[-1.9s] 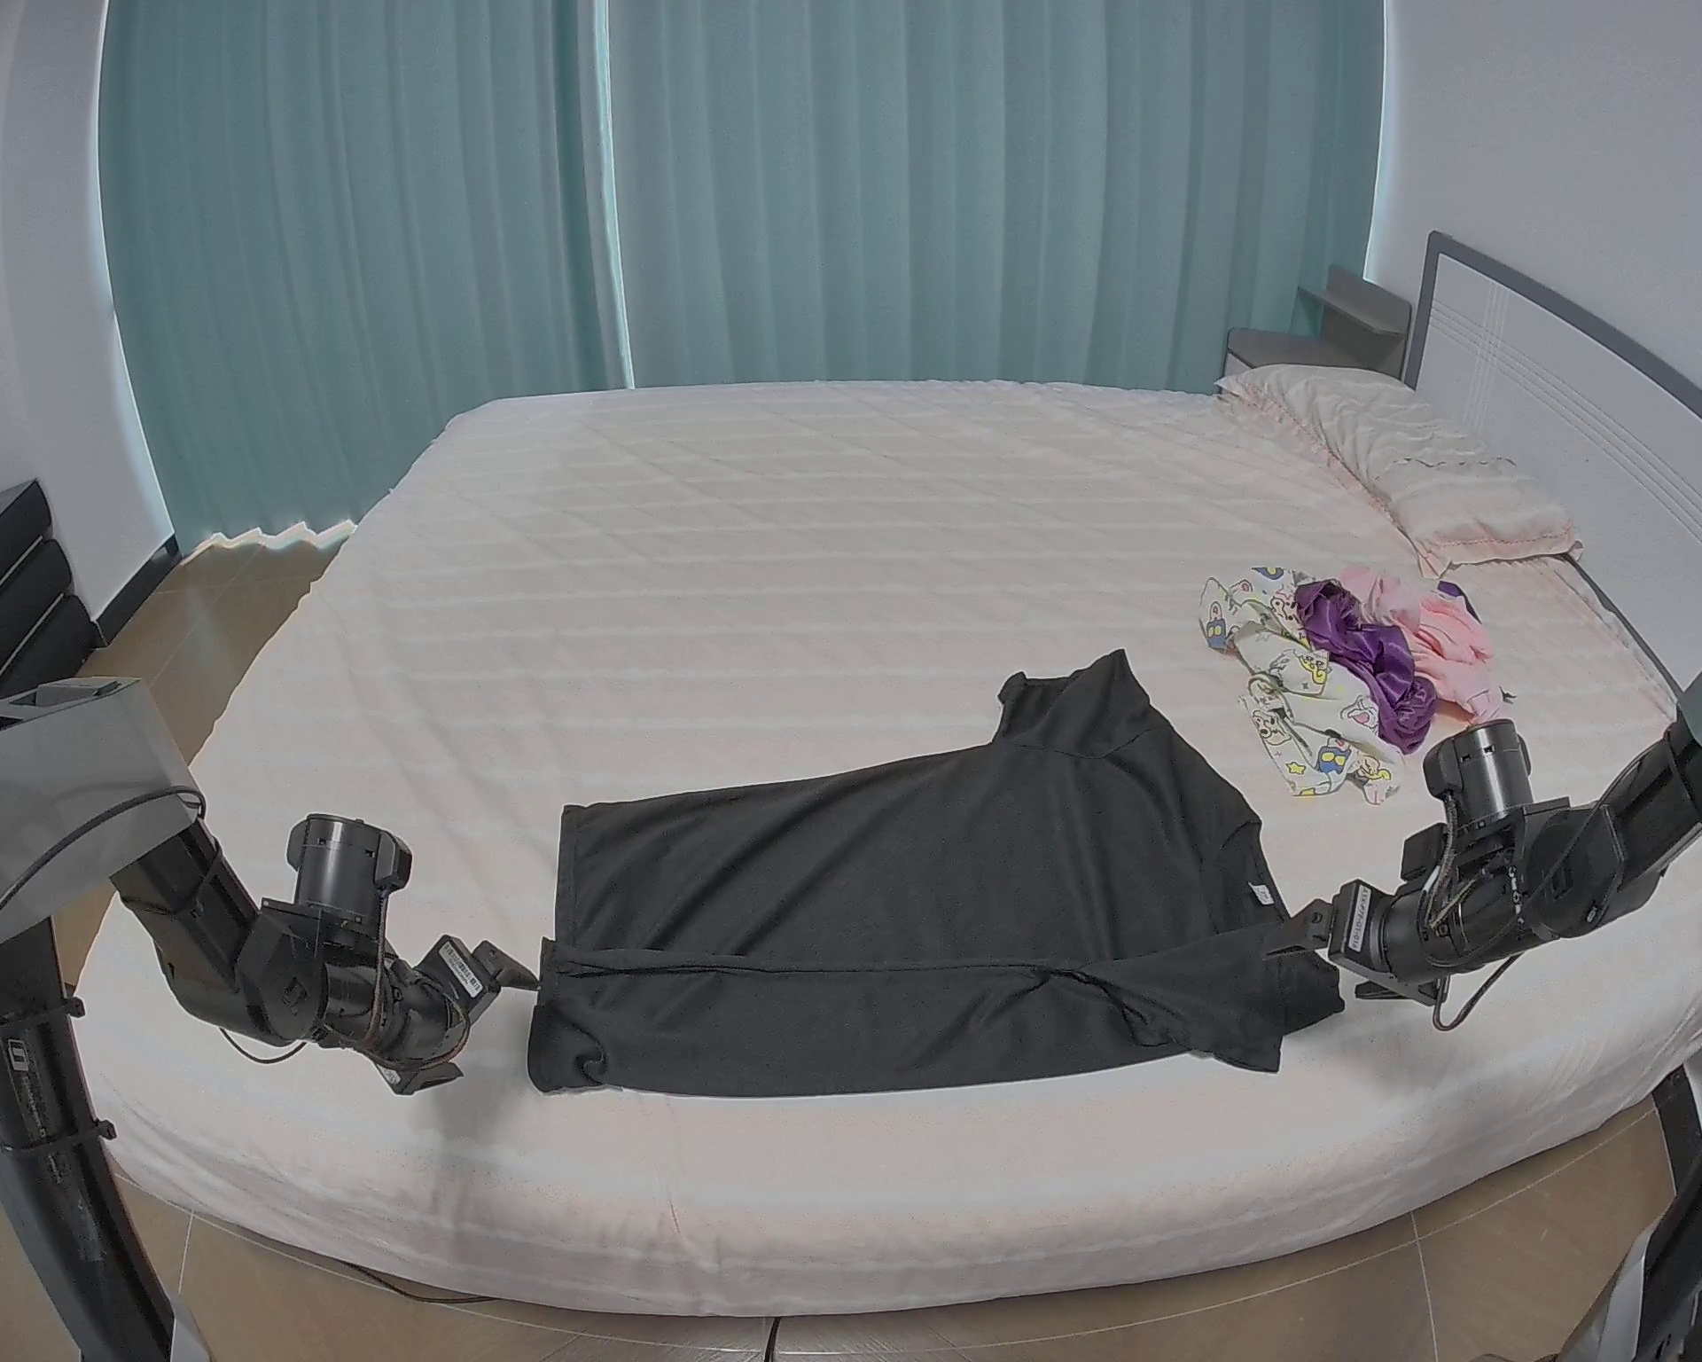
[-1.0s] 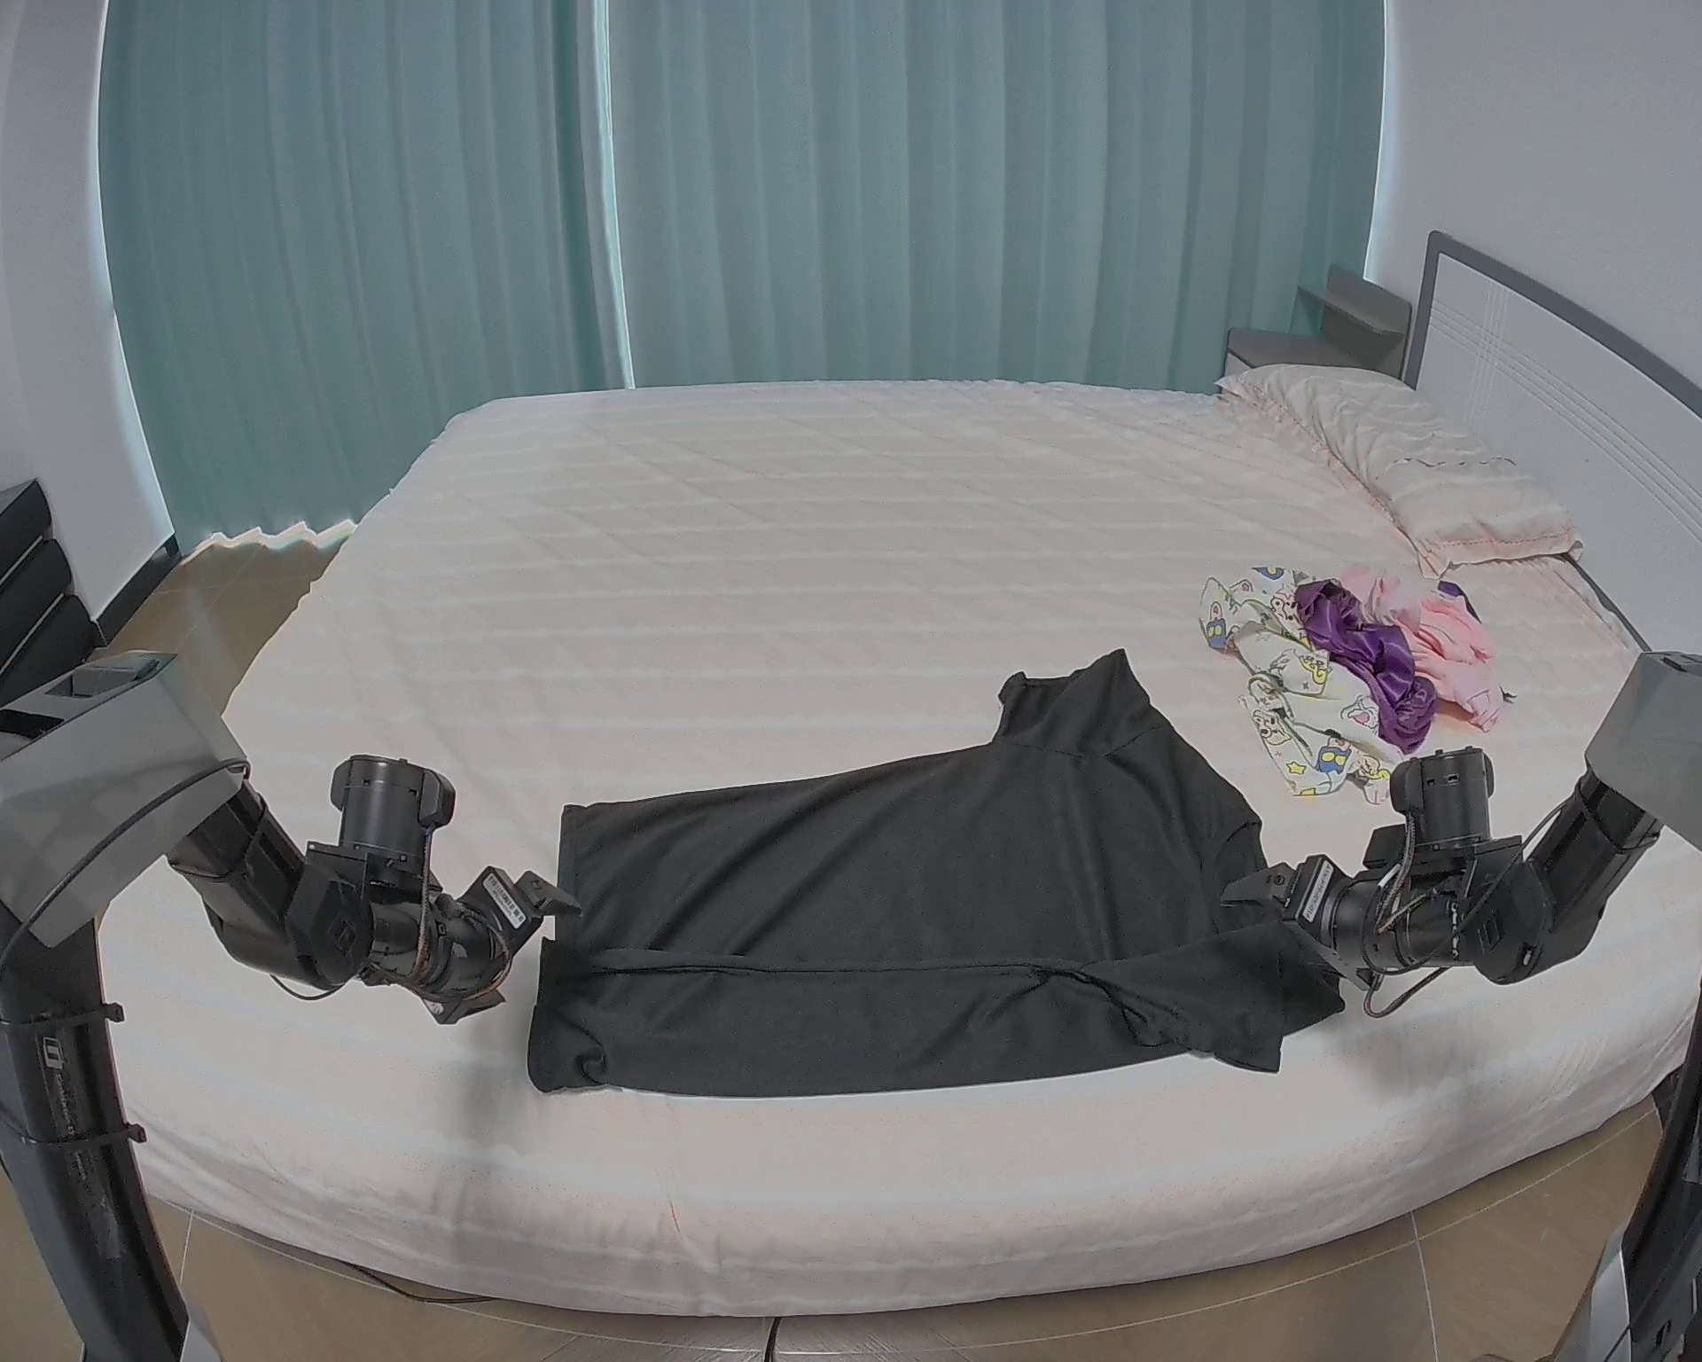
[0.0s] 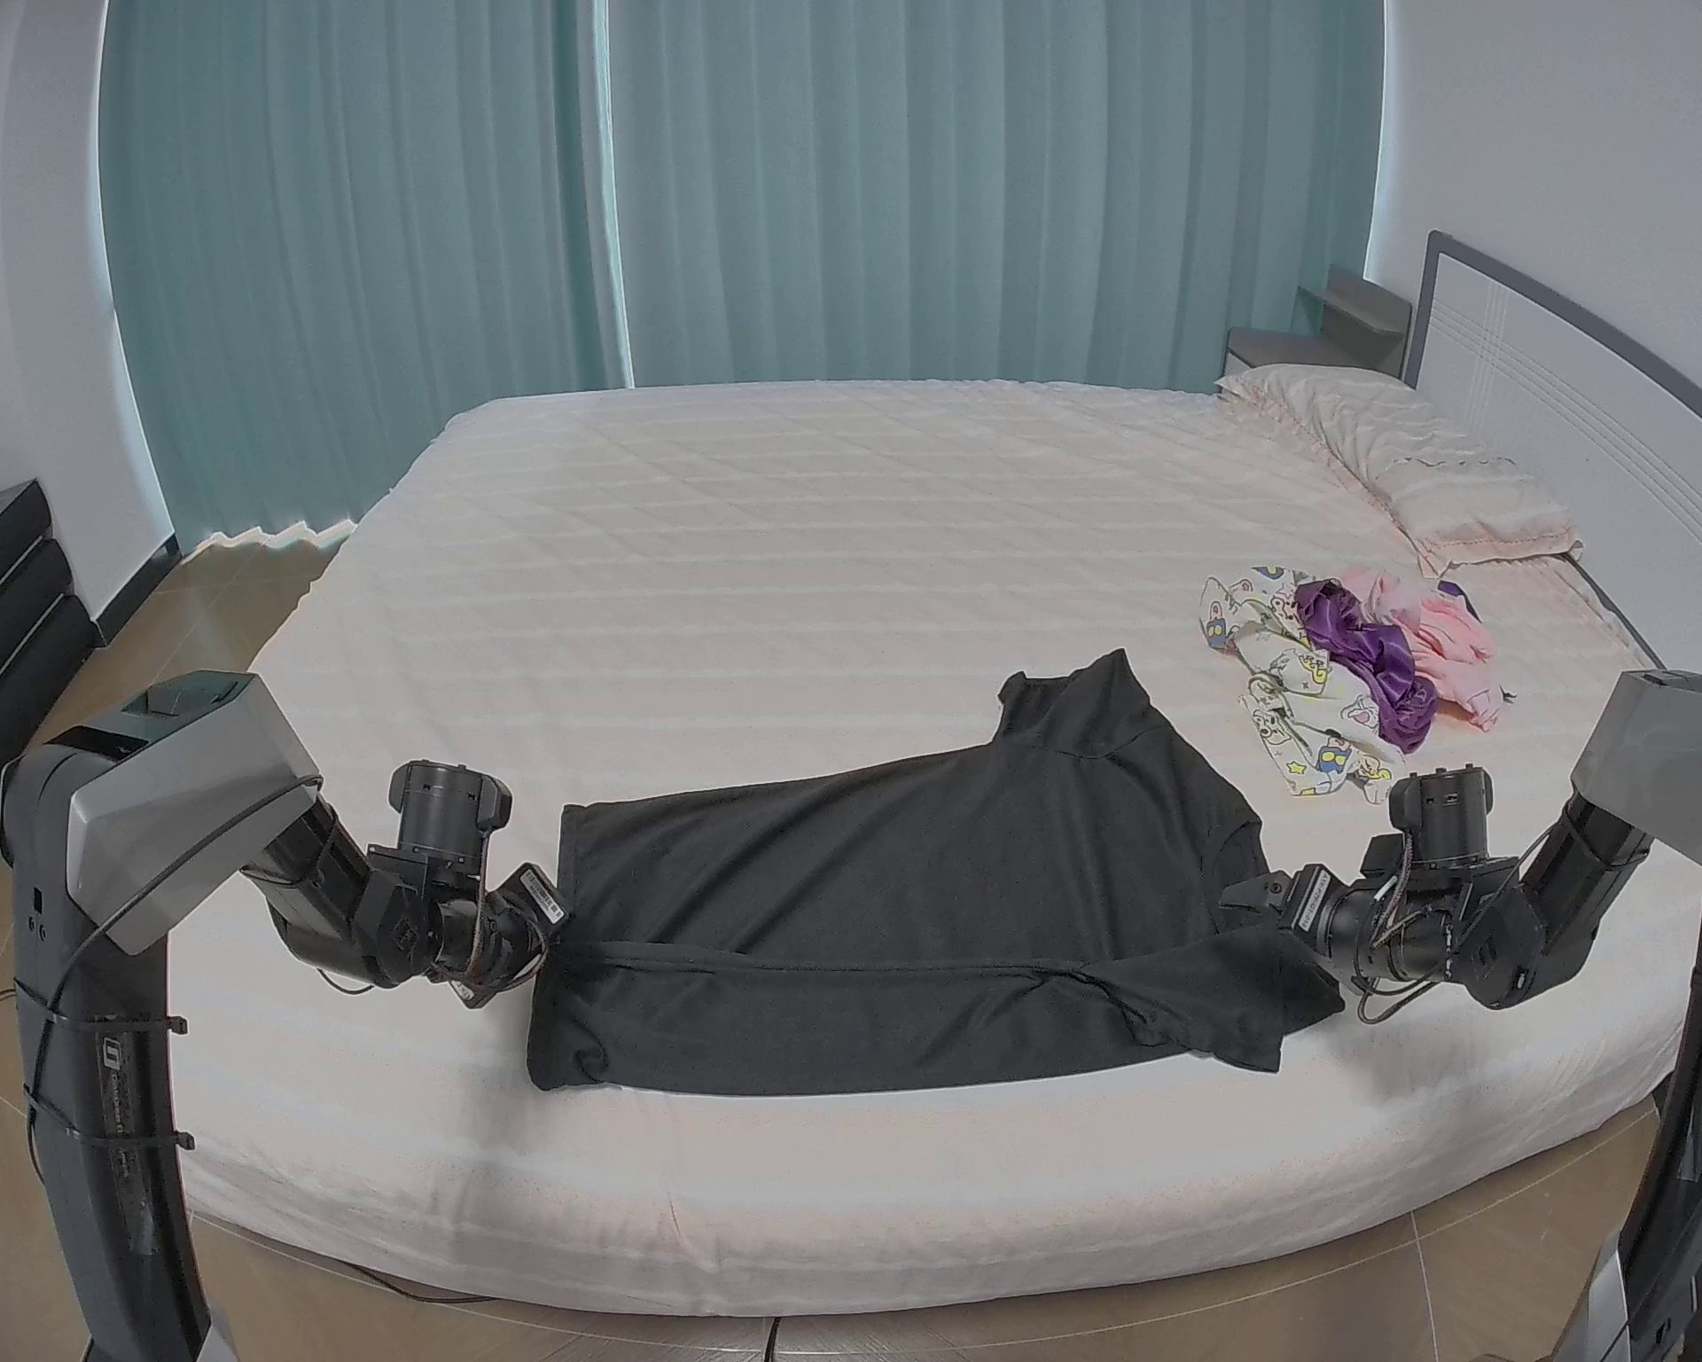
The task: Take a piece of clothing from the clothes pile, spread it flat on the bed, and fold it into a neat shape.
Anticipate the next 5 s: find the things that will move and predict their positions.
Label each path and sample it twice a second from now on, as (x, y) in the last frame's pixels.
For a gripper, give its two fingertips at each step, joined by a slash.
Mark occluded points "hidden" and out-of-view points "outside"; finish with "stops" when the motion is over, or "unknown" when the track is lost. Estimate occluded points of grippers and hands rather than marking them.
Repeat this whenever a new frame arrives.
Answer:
robot's left gripper: (547, 940)/(551, 936) (547, 930)/(551, 925) (548, 932)/(552, 928) (548, 933)/(552, 928) (547, 931)/(551, 927) (549, 926)/(553, 922) (524, 957)/(583, 888) (495, 1010)/(576, 942) (516, 1033)/(602, 988) (535, 1069)/(627, 1031) (547, 1057)/(553, 1055)
robot's right gripper: (1227, 896)/(1298, 953) (1223, 885)/(1293, 933) (1210, 906)/(1280, 947) (1234, 927)/(1241, 930) (1251, 886)/(1254, 888) (1250, 872)/(1254, 874) (1232, 857)/(1276, 883) (1256, 852)/(1315, 902) (1279, 890)/(1330, 952) (1278, 899)/(1328, 962) (1281, 907)/(1331, 969)

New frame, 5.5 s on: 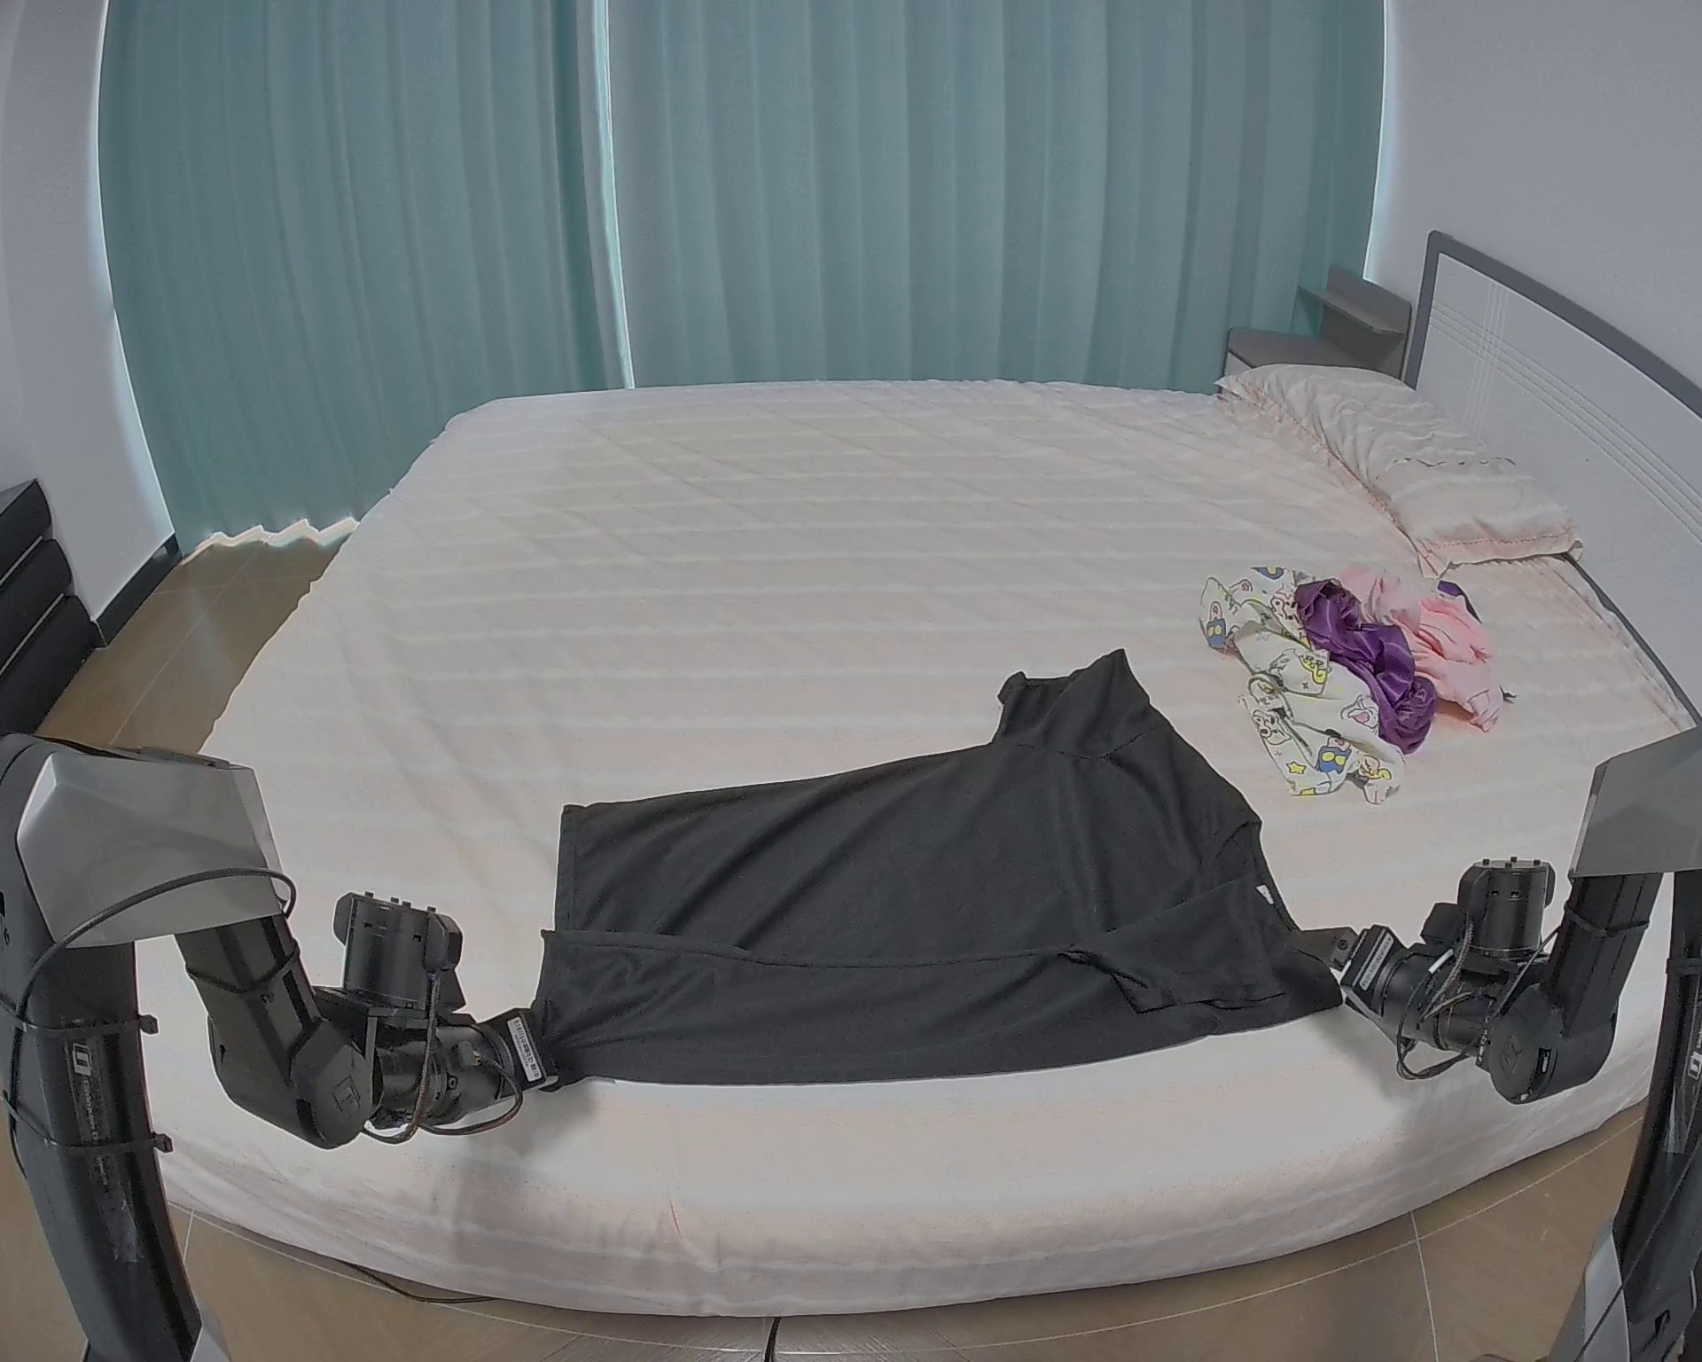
black T-shirt: (955, 905) (955, 905) (955, 905) (957, 910) (961, 936) (958, 964) stops
robot's left gripper: (539, 1062)/(545, 1060) (539, 1063)/(544, 1061) (539, 1063)/(545, 1061) (537, 1063)/(542, 1061) (523, 1085)/(529, 1083) (507, 1129)/(513, 1128) (449, 1129)/(554, 1106) (476, 1013)/(561, 961) (529, 1014)/(606, 980) (563, 1015)/(568, 1012) (562, 1021)/(567, 1019)
robot's right gripper: (1295, 939)/(1351, 996) (1302, 964)/(1358, 1024) (1296, 953)/(1337, 1002) (1332, 1000)/(1336, 1004) (1352, 1023)/(1356, 1027) (1357, 1068)/(1362, 1072) (1331, 1047)/(1394, 1099) (1343, 984)/(1408, 1040) (1304, 991)/(1373, 1031) (1278, 974)/(1347, 997) (1229, 975)/(1297, 987)

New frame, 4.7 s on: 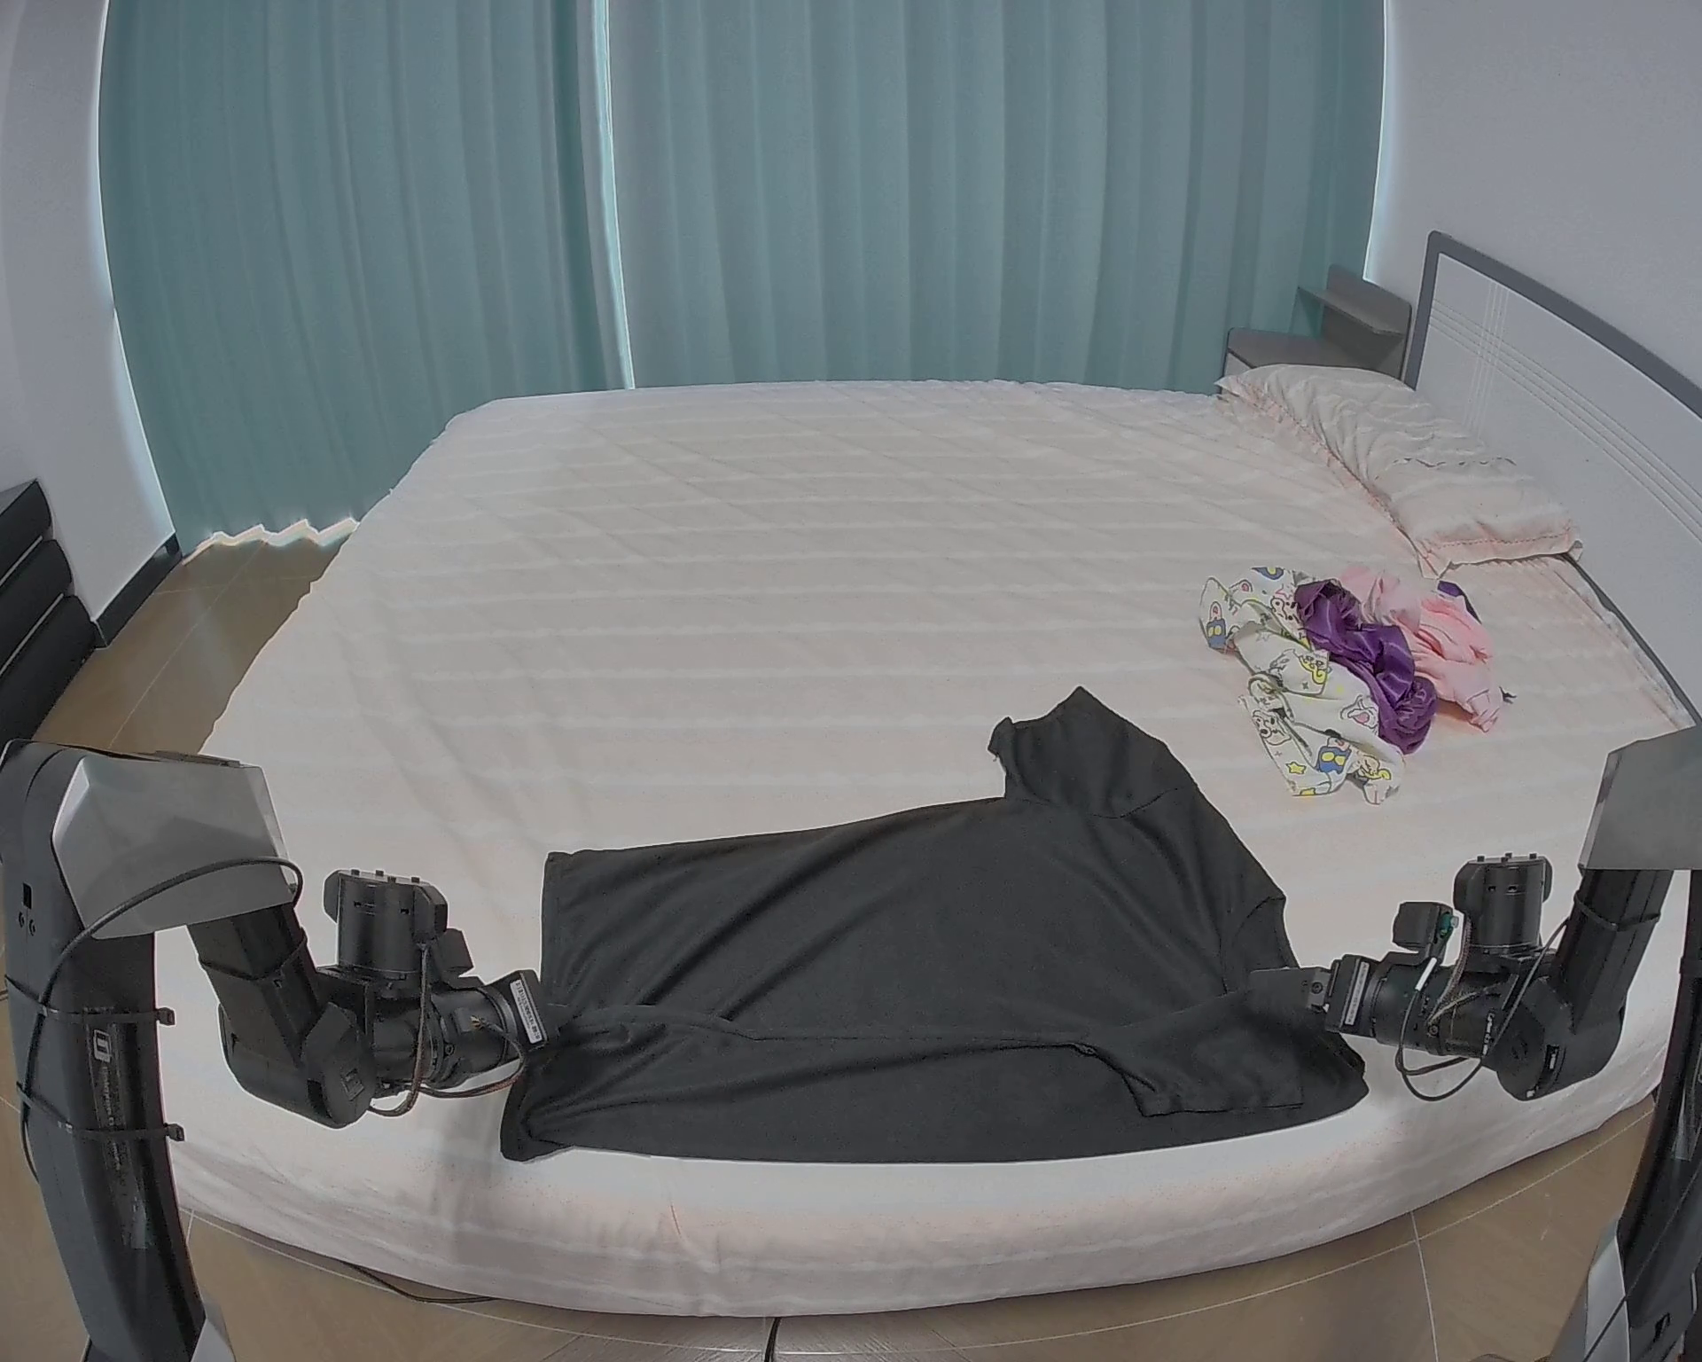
black T-shirt: (955, 974) (955, 974) (955, 974) (953, 972) (952, 971) (952, 970) (952, 969) (952, 968) (930, 1001) (908, 1033) (887, 1064)
robot's left gripper: (562, 1017)/(567, 1015) (561, 1022)/(567, 1020) (559, 1021)/(565, 1019) (556, 1025)/(562, 1023) (542, 1023)/(548, 1020) (543, 1017)/(548, 1014) (526, 1023)/(565, 1002) (482, 995)/(566, 945) (463, 972)/(536, 907) (464, 970)/(534, 901) (468, 962)/(538, 893)
robot's right gripper: (1254, 976)/(1322, 993) (1222, 978)/(1290, 989) (1258, 983)/(1261, 983) (1263, 946)/(1267, 947) (1278, 938)/(1282, 939) (1276, 929)/(1280, 930) (1264, 938)/(1280, 943) (1284, 884)/(1342, 929) (1305, 869)/(1354, 931) stops

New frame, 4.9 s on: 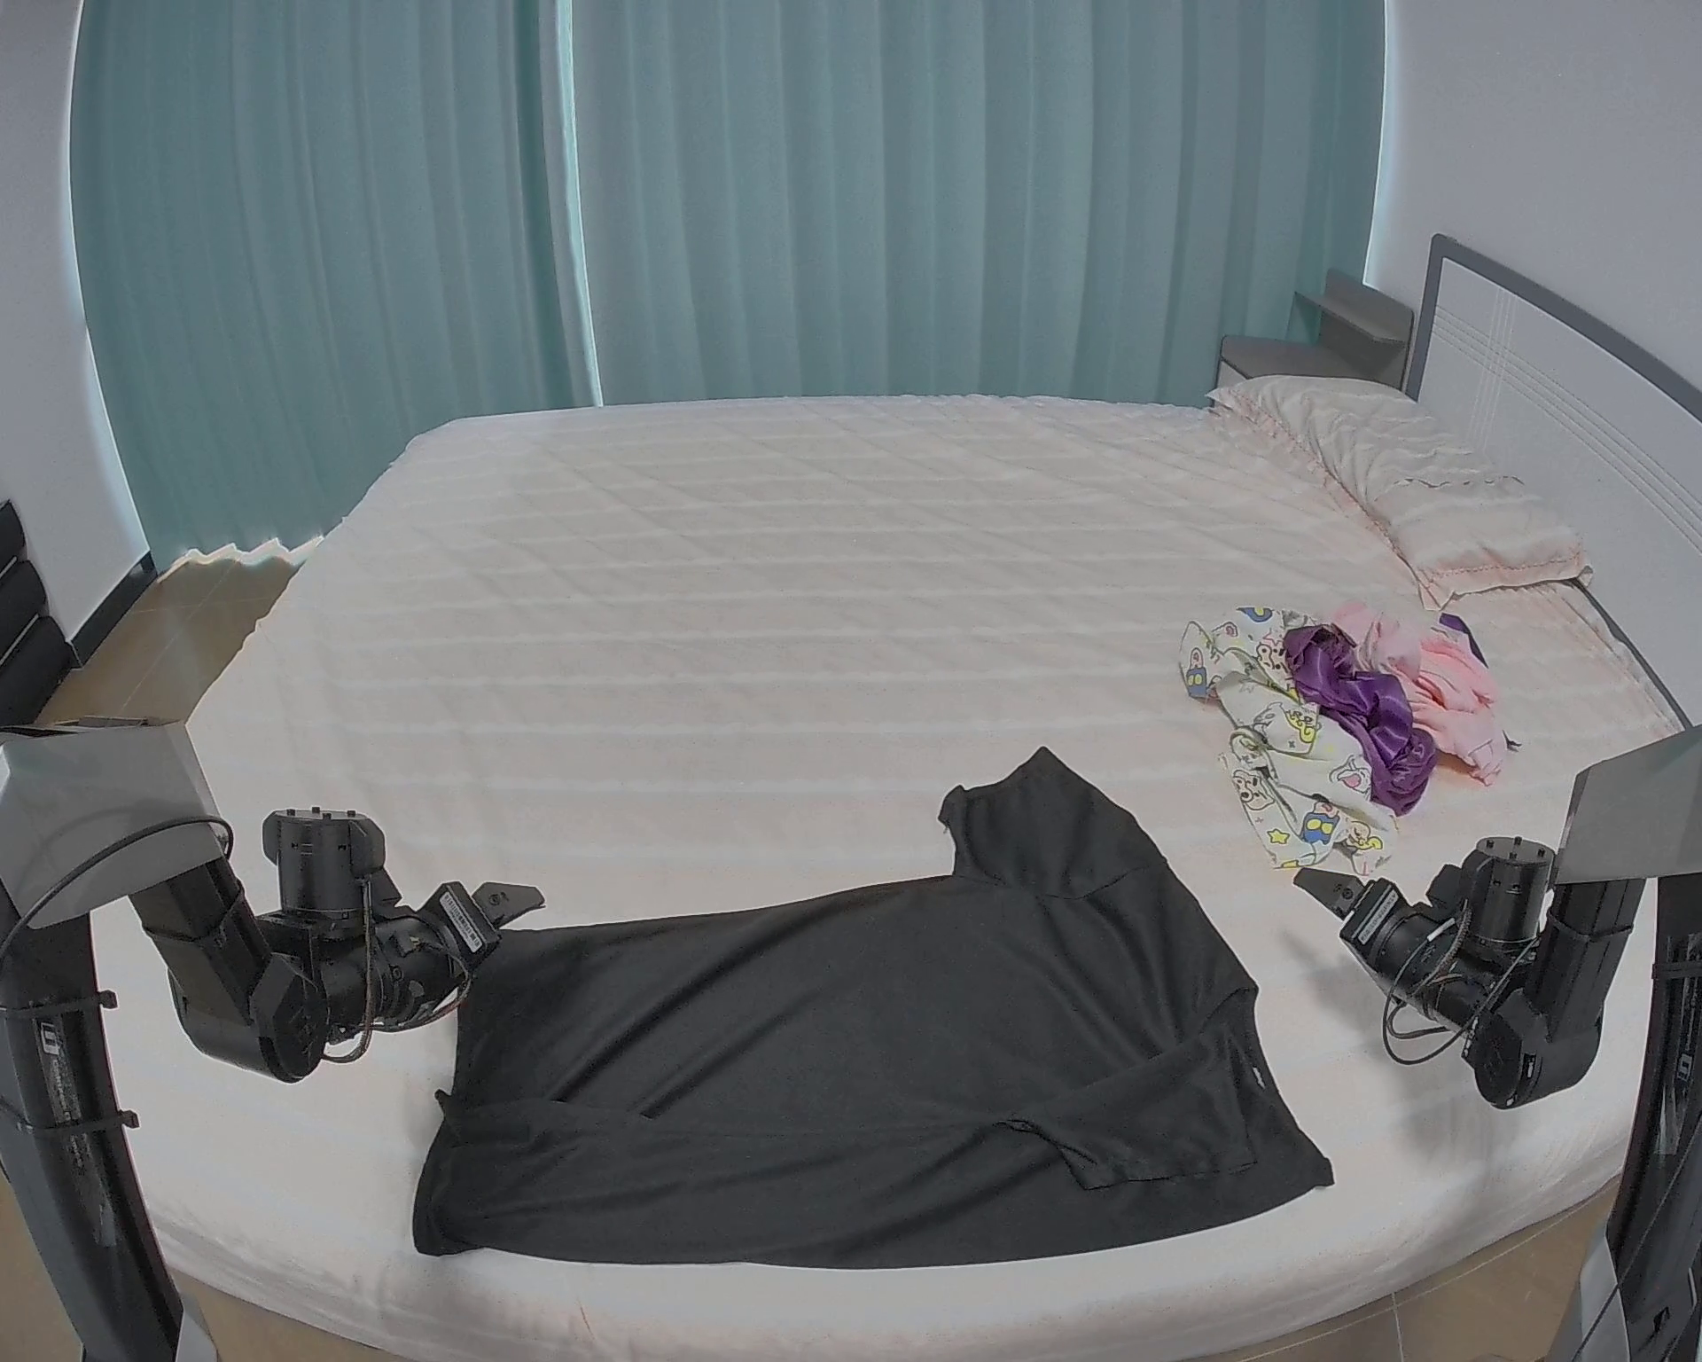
black T-shirt: (891, 1059) (871, 1083) (852, 1107) (848, 1112) (848, 1112) (845, 1110) (838, 1106) (835, 1100) (835, 1092) stops
robot's left gripper: (469, 968)/(539, 899) (452, 947)/(520, 875) (391, 957)/(470, 902) (402, 997)/(483, 950) (435, 981)/(453, 970) (426, 958)/(431, 955) (416, 934)/(420, 931) (414, 928)/(417, 925) (402, 920)/(406, 916) (394, 910)/(397, 907) (384, 904)/(388, 901)
robot's right gripper: (1303, 875)/(1353, 937) (1296, 883)/(1346, 944) (1287, 891)/(1339, 950) (1276, 903)/(1329, 961) (1254, 900)/(1311, 952) (1137, 832)/(1208, 876) (1069, 816)/(1147, 846) (1057, 840)/(1089, 851) (1095, 818)/(1099, 820) (1113, 794)/(1117, 796) (1115, 804)/(1119, 805)

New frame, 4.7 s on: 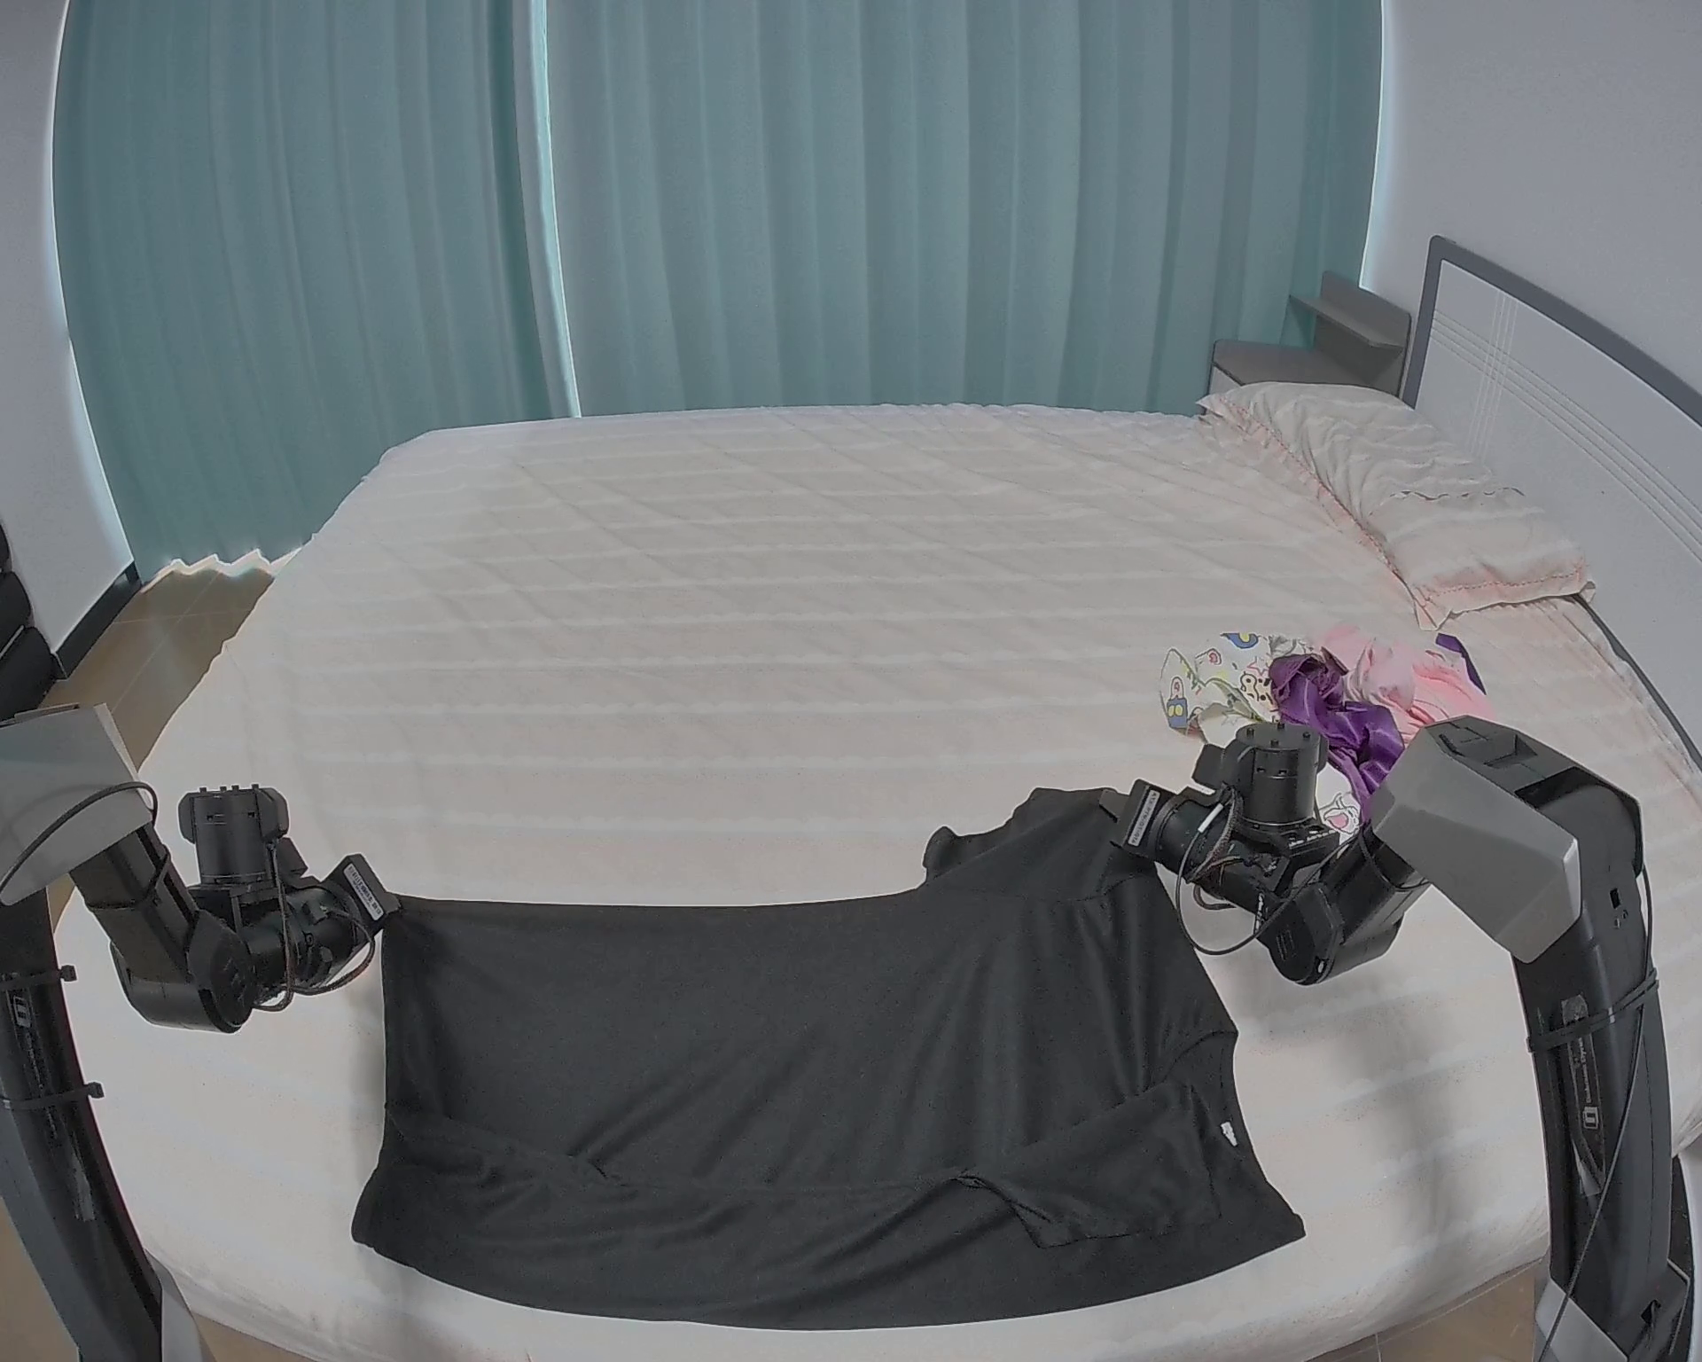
black T-shirt: (835, 1083) (830, 1081) (828, 1090) (832, 1115) (836, 1140) (838, 1157) stops
robot's left gripper: (389, 907)/(393, 903) (378, 902)/(381, 898) (374, 898)/(377, 894) (360, 922)/(364, 918) (361, 990)/(366, 987) (365, 1077)/(370, 1076) (380, 1139)/(392, 1136) (326, 1135)/(411, 1105) (385, 1088)/(439, 1017) (392, 1097)/(448, 1027) (394, 1105)/(451, 1035)
robot's right gripper: (1112, 796)/(1116, 797) (1115, 795)/(1119, 796) (1131, 811)/(1135, 812) (1159, 832)/(1163, 834) (1180, 891)/(1184, 892) (1195, 978)/(1200, 978) (1186, 1041)/(1205, 1041) (1179, 994)/(1252, 1009) (1117, 1003)/(1191, 1018) (1151, 1045)/(1155, 1046) (1159, 1066)/(1178, 1069)

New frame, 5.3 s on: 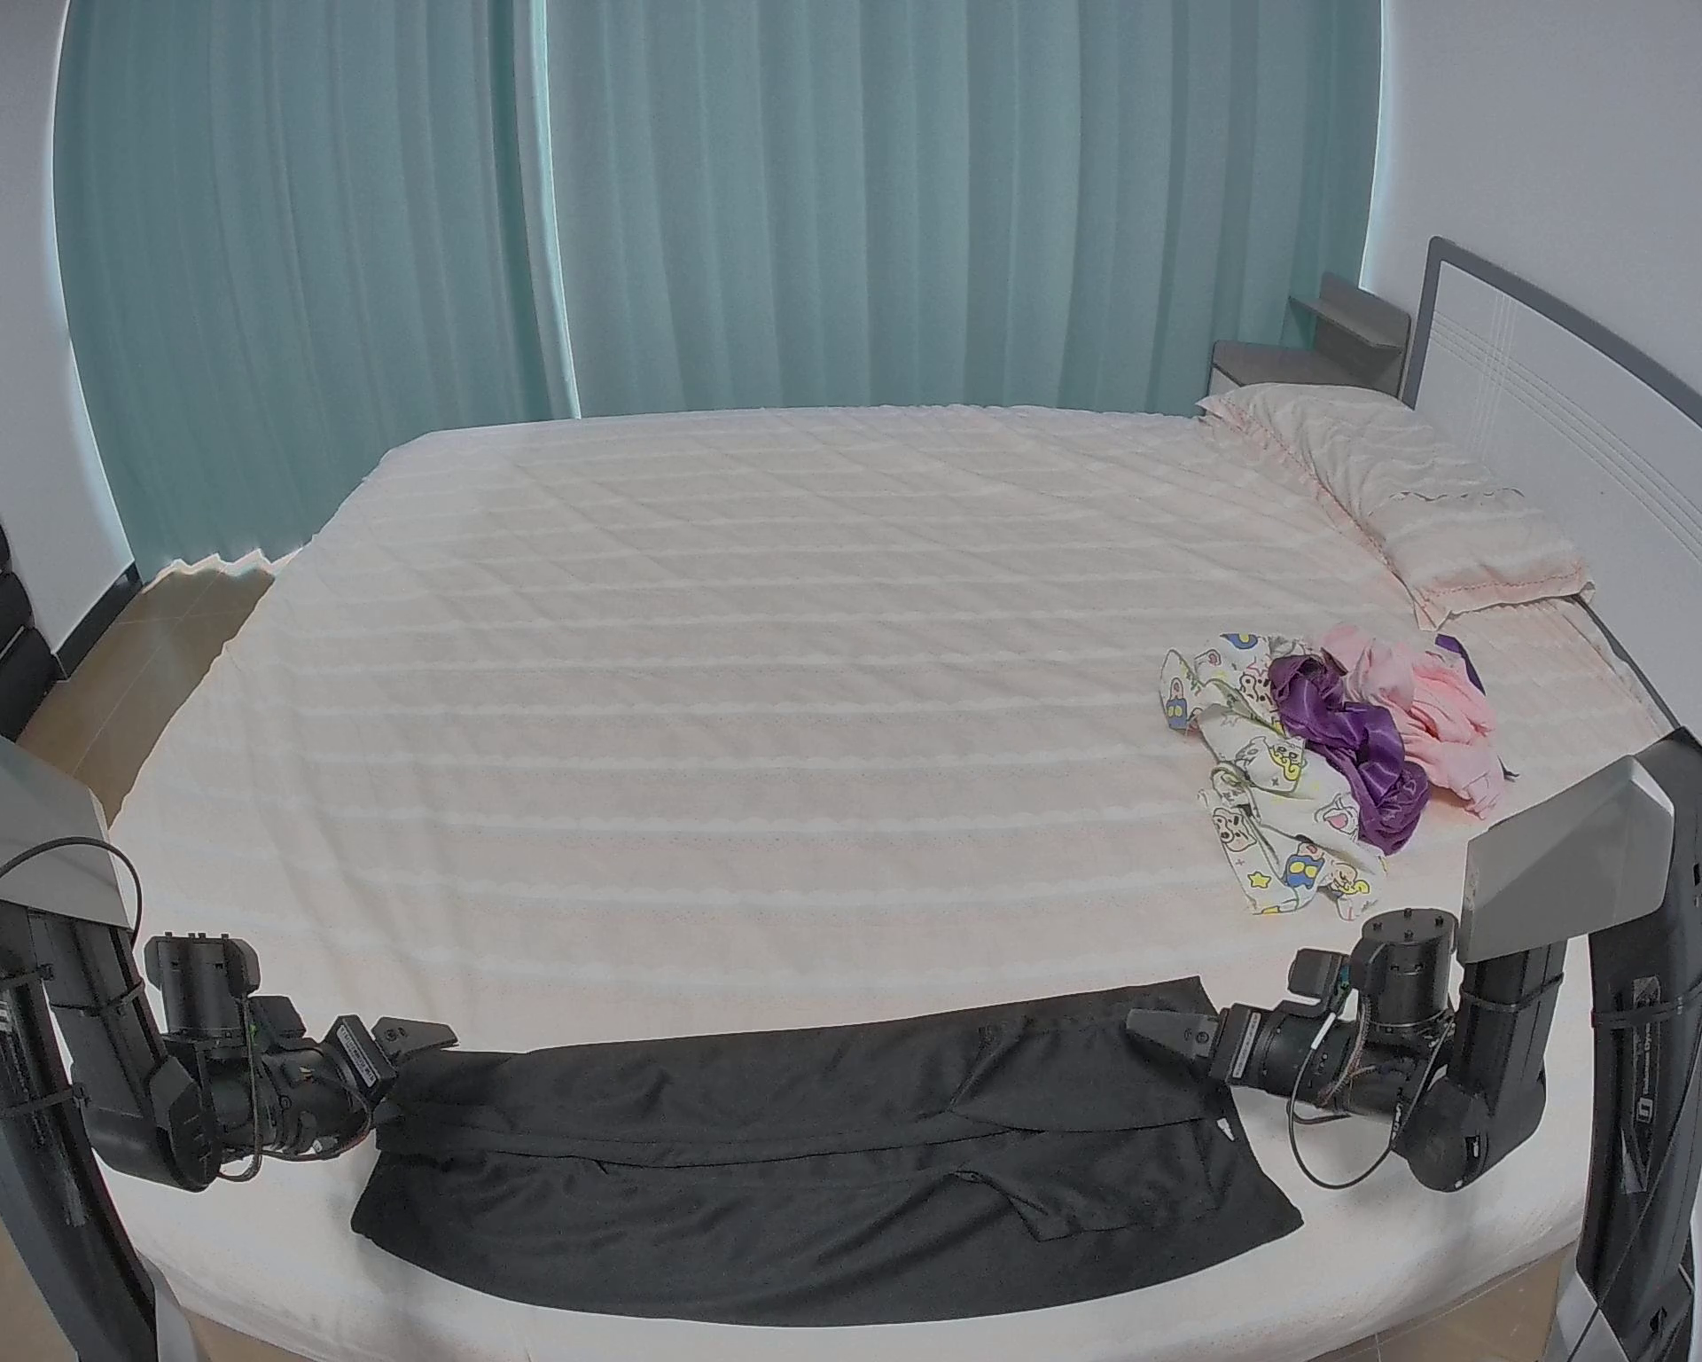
robot's left gripper: (395, 1106)/(451, 1036) (393, 1105)/(449, 1036) (395, 1109)/(450, 1040) (395, 1110)/(451, 1041) (395, 1110)/(451, 1041) (395, 1112)/(450, 1042) (395, 1112)/(450, 1042) (395, 1112)/(450, 1042) (395, 1112)/(450, 1042) (359, 1073)/(409, 999) (343, 1058)/(391, 981)
robot's right gripper: (1134, 1011)/(1208, 1025) (1089, 973)/(1163, 990) (1128, 980)/(1132, 981) (1119, 973)/(1138, 977) (1069, 912)/(1151, 927) (963, 967)/(1061, 952) (942, 1028)/(1022, 999) (971, 986)/(977, 984) (914, 991)/(1007, 961) (1037, 887)/(1131, 916) (1122, 890)/(1196, 951)

